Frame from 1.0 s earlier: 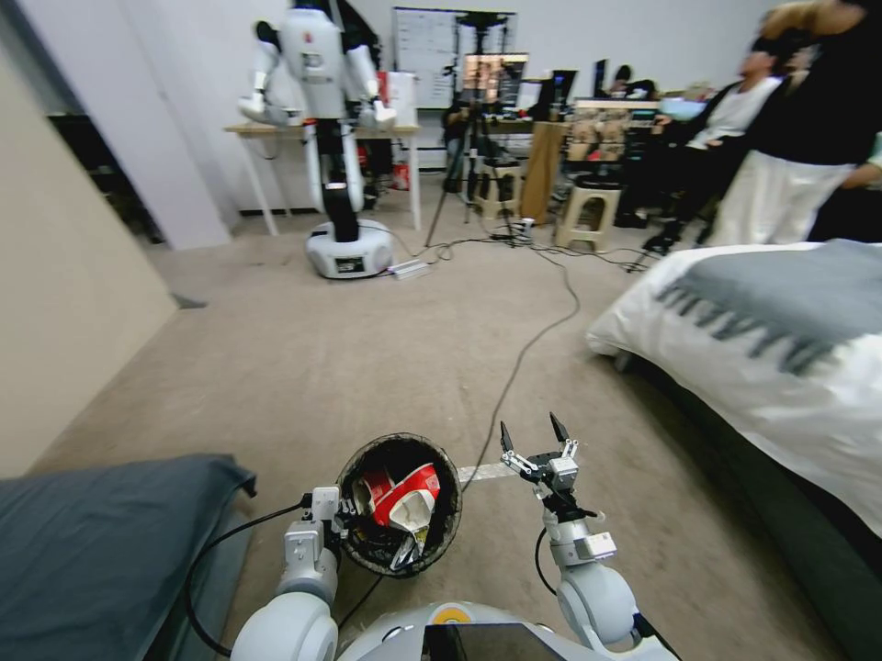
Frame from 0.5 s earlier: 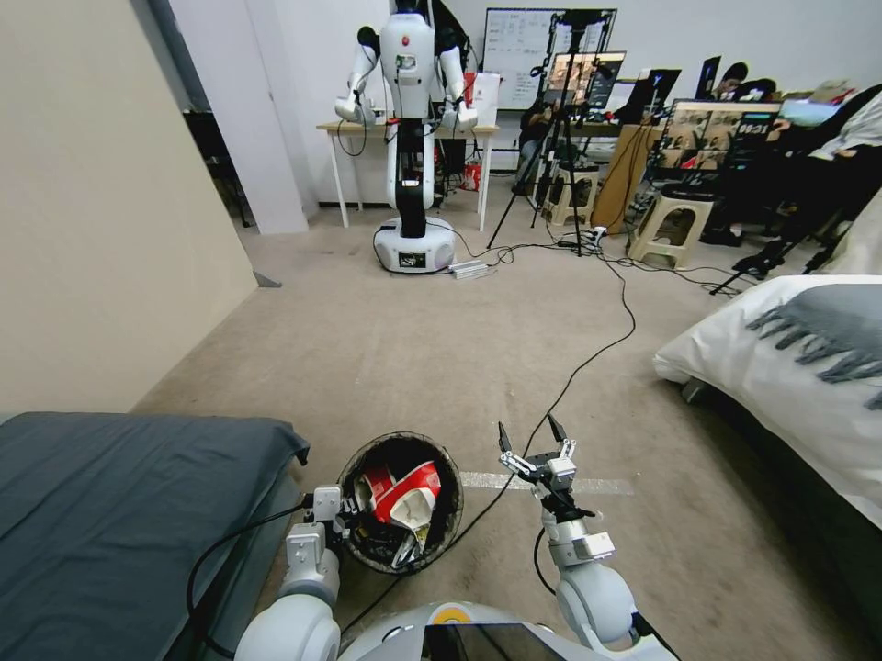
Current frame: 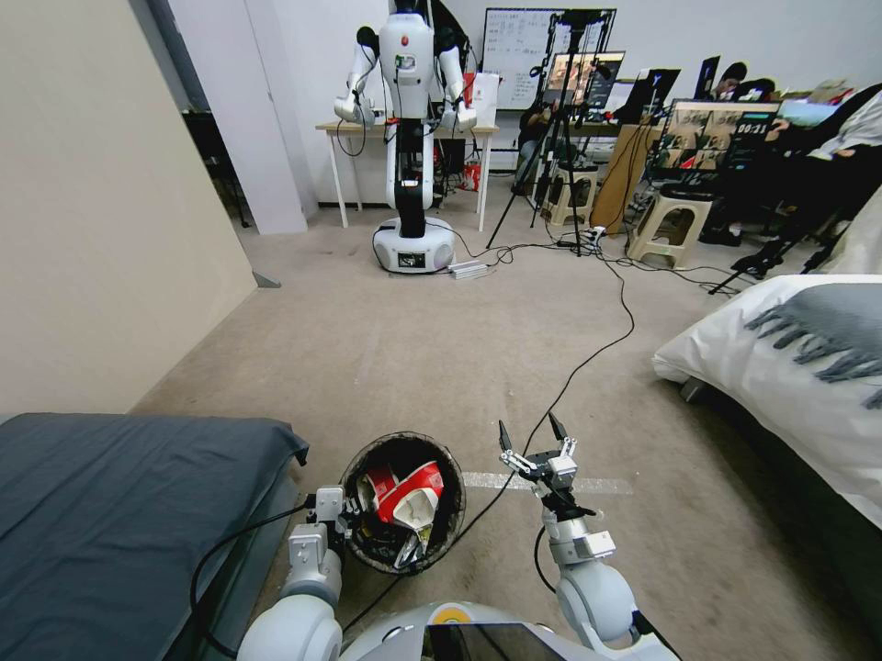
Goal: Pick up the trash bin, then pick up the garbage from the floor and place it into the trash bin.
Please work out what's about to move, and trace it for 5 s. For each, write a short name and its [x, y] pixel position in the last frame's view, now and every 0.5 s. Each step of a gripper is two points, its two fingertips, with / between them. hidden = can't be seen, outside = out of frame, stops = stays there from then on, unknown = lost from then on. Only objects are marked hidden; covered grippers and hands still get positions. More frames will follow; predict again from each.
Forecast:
trash bin with black liner: [402, 503] [407, 490] [405, 482] [402, 475] stops
robot's left gripper: [348, 484]/[349, 484] [356, 478]/[356, 478] [359, 463]/[359, 463] [357, 464]/[357, 464] [361, 469]/[361, 469] [360, 470]/[374, 465] [351, 475]/[383, 463] [347, 469]/[382, 459] [325, 439]/[371, 435] [320, 429]/[370, 432] [322, 436]/[372, 439]
robot's right gripper: [547, 413]/[500, 423] [544, 416]/[496, 427] [532, 427]/[486, 440] [527, 431]/[482, 444] [522, 435]/[478, 449] [519, 436]/[474, 451] [512, 440]/[468, 456] [511, 438]/[467, 455] [519, 433]/[474, 445] [526, 431]/[479, 440] [534, 427]/[488, 434]

